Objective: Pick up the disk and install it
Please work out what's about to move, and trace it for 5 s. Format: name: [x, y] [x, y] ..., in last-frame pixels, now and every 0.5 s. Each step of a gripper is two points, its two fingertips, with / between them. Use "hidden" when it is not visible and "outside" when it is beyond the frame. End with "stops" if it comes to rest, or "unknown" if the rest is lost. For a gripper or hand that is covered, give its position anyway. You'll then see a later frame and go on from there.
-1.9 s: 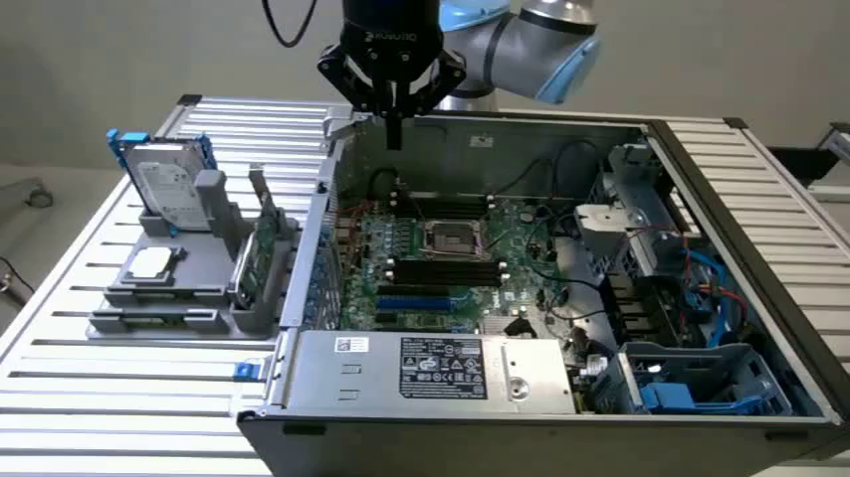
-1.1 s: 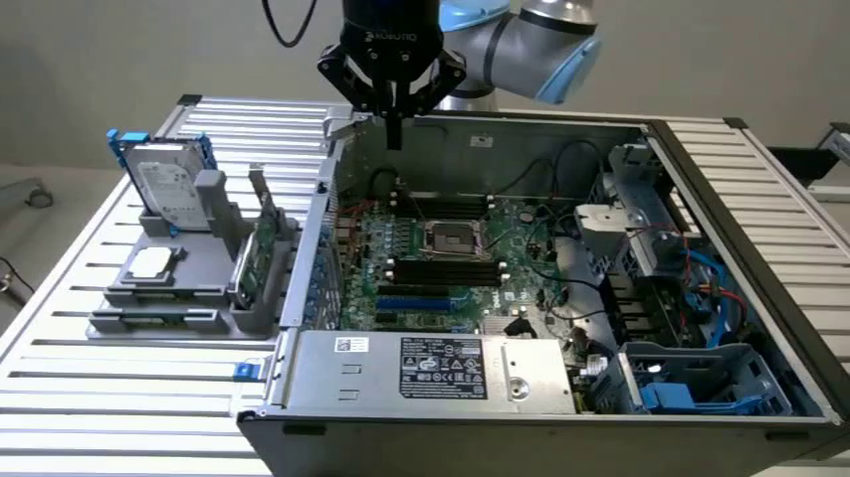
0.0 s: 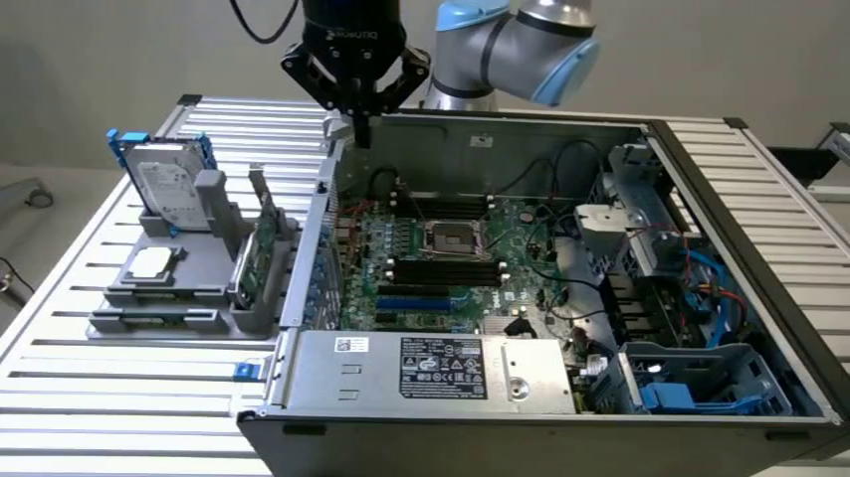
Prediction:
gripper: [363, 144]/[363, 144] [340, 142]/[340, 142] [318, 140]/[317, 140] [296, 138]/[295, 138] [275, 136]/[274, 136] [254, 135]/[253, 135] [234, 133]/[233, 133] [214, 132]/[214, 132] [195, 130]/[195, 130] [177, 128]/[176, 128] [162, 127]/[161, 127]

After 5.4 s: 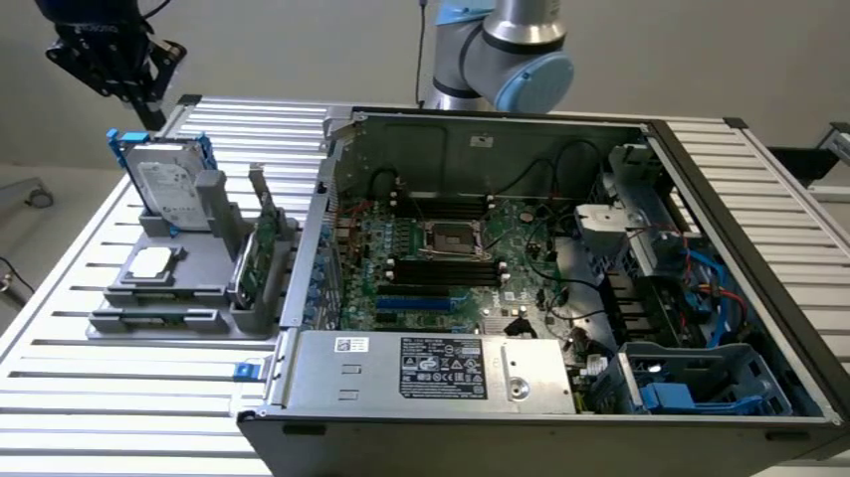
gripper: [158, 127]/[157, 127] [157, 123]/[156, 123] [154, 118]/[153, 118] [145, 114]/[145, 114] [142, 112]/[142, 112] stops

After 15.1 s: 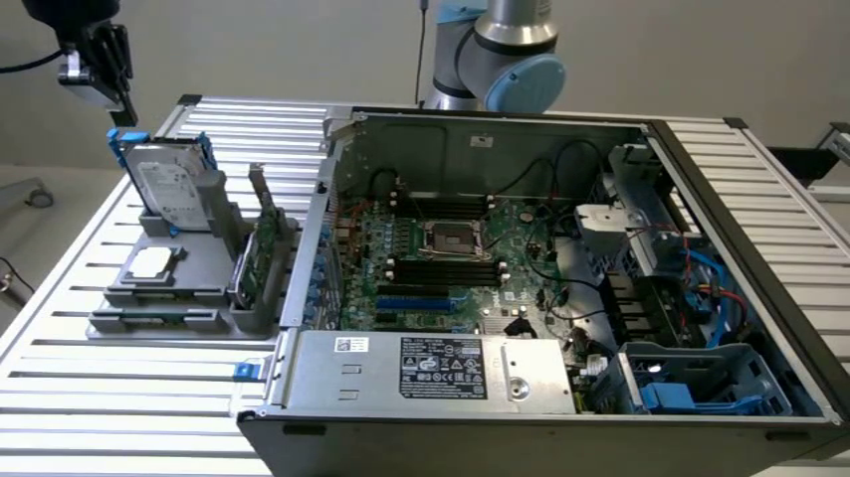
gripper: [128, 124]/[128, 125] [131, 123]/[131, 124] [131, 121]/[129, 126] [133, 115]/[126, 131] [133, 110]/[123, 134] [135, 111]/[122, 138] [137, 117]/[123, 144] [139, 124]/[125, 151] [142, 130]/[128, 157] [145, 136]/[131, 163] [148, 141]/[134, 168]

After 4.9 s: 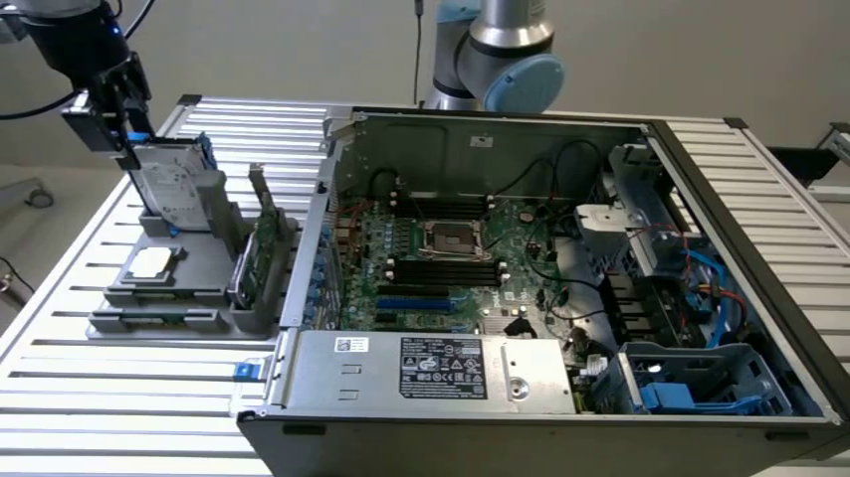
gripper: [147, 140]/[133, 167] [150, 146]/[136, 173] [153, 151]/[139, 178] stops

